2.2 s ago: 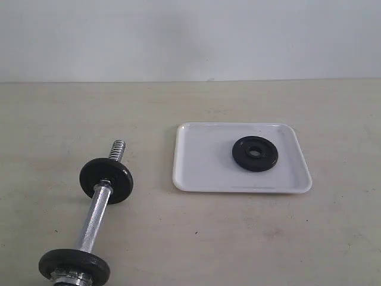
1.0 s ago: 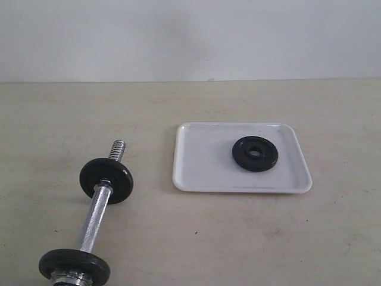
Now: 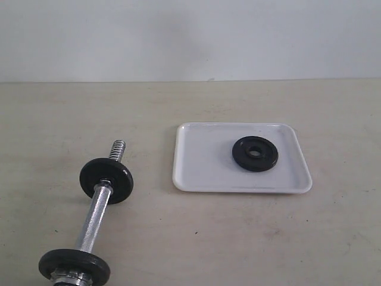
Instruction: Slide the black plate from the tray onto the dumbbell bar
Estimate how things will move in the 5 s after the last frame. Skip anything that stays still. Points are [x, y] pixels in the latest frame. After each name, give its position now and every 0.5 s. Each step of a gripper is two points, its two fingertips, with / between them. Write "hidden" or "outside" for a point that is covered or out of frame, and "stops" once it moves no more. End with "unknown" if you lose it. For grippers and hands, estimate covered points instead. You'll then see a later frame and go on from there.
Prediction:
robot's left gripper: outside outside outside outside outside outside outside outside outside outside [58, 101]/[60, 101]

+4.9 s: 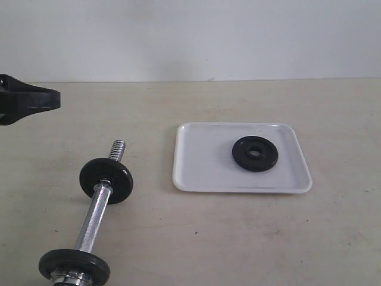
chrome dumbbell with two black plates: [92, 220] [92, 220] [92, 220] [92, 220] [92, 220] [92, 220] [92, 220] [92, 220] [87, 221] [86, 221] [91, 211]
robot's left gripper: [54, 100]/[56, 101] [53, 132]/[55, 131] [81, 199]/[102, 192] [76, 211]/[103, 208] [86, 211]/[116, 208] [85, 203]/[114, 201] [93, 207]/[121, 205] [96, 216]/[124, 214] [105, 215]/[118, 216] [109, 214]/[121, 218] [121, 205]/[131, 212]

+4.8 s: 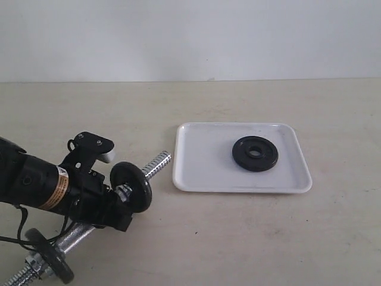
chrome dumbbell with two black plates: [90, 220] [91, 198] stops
robot's left gripper: [119, 211]/[129, 217] [123, 182]/[132, 190] [123, 181]/[131, 190] stops
robot's right gripper: outside outside outside [332, 96]/[333, 95] [309, 85]/[310, 85] [281, 67]/[281, 67] [230, 111]/[274, 104] [239, 136]/[286, 132] [237, 149]/[283, 145] [234, 147]/[279, 144] [234, 156]/[279, 153]

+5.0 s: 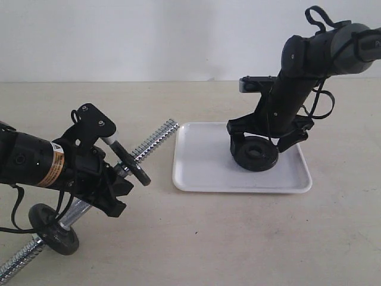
loose black weight plate: [255, 154] [255, 154] [255, 154] [255, 154] [255, 154] [254, 155] [253, 154] [250, 144] [227, 130] [216, 120] [211, 114]
robot's right gripper: [234, 156]/[279, 153] [235, 160]/[281, 159] [231, 165]/[279, 159] [232, 164]/[278, 155] [233, 167]/[280, 158] [237, 168]/[277, 160] [236, 166]/[274, 156] [227, 149]/[263, 149] [209, 126]/[237, 138] [194, 101]/[215, 119] [194, 99]/[216, 120]

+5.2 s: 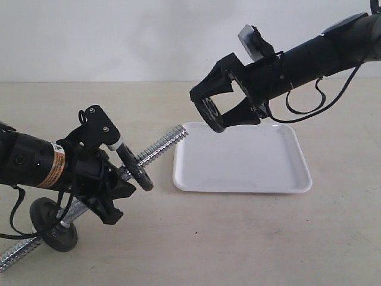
chrome dumbbell with two black plates: [93, 197] [95, 185] [99, 182] [103, 181] [106, 180] [108, 179] [109, 176] [106, 175] [108, 172] [111, 170] [115, 168]
loose black weight plate: [209, 111] [204, 124] [202, 121] [200, 115] [198, 111] [199, 115] [199, 114] [195, 115] [198, 112] [206, 104] [215, 91]
robot's left gripper: [126, 178]/[133, 189] [126, 168]/[133, 178] [128, 167]/[134, 177] [137, 163]/[144, 173] [138, 163]/[144, 173] [140, 161]/[146, 172] [142, 157]/[148, 168] [140, 156]/[146, 166] [142, 153]/[149, 164] [148, 150]/[154, 161] [149, 150]/[155, 161]
robot's right gripper: [192, 98]/[216, 122] [185, 115]/[212, 137] [181, 89]/[208, 116] [176, 91]/[203, 118] [179, 99]/[208, 122] [179, 101]/[207, 125] [179, 101]/[207, 125] [172, 106]/[202, 126] [173, 102]/[204, 121] [184, 85]/[212, 110] [196, 77]/[223, 102]

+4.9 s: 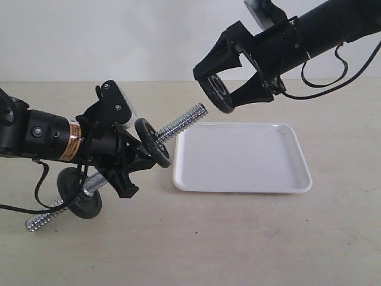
chrome dumbbell with two black plates: [115, 168] [115, 168] [115, 168] [116, 168] [118, 164] [117, 158] [120, 152] [123, 144] [123, 140] [126, 137] [107, 149]
loose black weight plate: [215, 92] [215, 89] [214, 88] [247, 79] [251, 81] [242, 82] [219, 80] [211, 79] [211, 77] [212, 77] [207, 81]
robot's left gripper: [149, 150]/[155, 161] [149, 150]/[155, 161] [149, 150]/[155, 161] [149, 150]/[155, 161] [151, 149]/[155, 161] [145, 142]/[150, 154] [149, 135]/[154, 147] [153, 125]/[158, 138] [151, 120]/[157, 132] [155, 117]/[161, 129] [138, 128]/[144, 140]
robot's right gripper: [195, 76]/[223, 102] [197, 80]/[222, 99] [198, 83]/[221, 96] [239, 67]/[260, 81] [235, 74]/[256, 91] [232, 65]/[257, 88] [203, 67]/[229, 92] [192, 65]/[219, 93] [190, 59]/[220, 87] [191, 60]/[220, 88] [185, 63]/[216, 90]

